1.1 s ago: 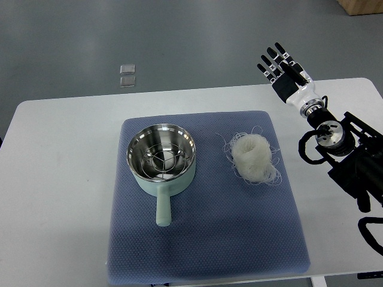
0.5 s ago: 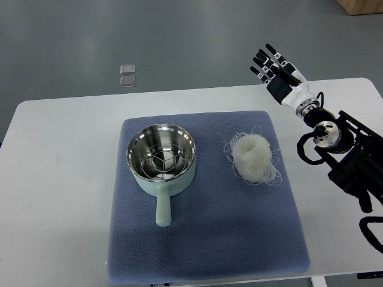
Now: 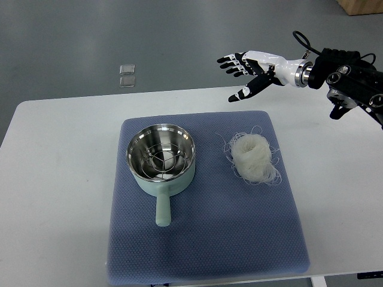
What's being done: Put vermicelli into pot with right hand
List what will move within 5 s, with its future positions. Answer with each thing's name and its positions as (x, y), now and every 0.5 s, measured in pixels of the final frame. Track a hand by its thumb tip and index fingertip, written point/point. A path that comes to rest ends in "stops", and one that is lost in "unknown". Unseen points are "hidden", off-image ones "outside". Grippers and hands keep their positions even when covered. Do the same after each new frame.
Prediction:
white vermicelli bundle: (253, 158) (253, 158) (253, 158) (253, 159) (253, 159) (233, 151) (199, 138) (165, 125) (147, 133) (149, 146) (156, 155)
right robot hand: (230, 100)/(218, 60) (251, 126)/(226, 93) (258, 149)/(233, 118) (259, 165)/(237, 134) (258, 165)/(239, 140) (238, 150)/(220, 131) (204, 134)/(185, 115) (169, 118)/(149, 98) (151, 124)/(132, 104) (158, 126)/(139, 107) (173, 119)/(154, 100)

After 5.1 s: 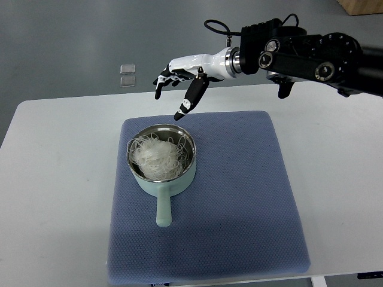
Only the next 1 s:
right robot hand: (177, 118)/(157, 98) (231, 100)/(210, 76) (285, 83)/(263, 55)

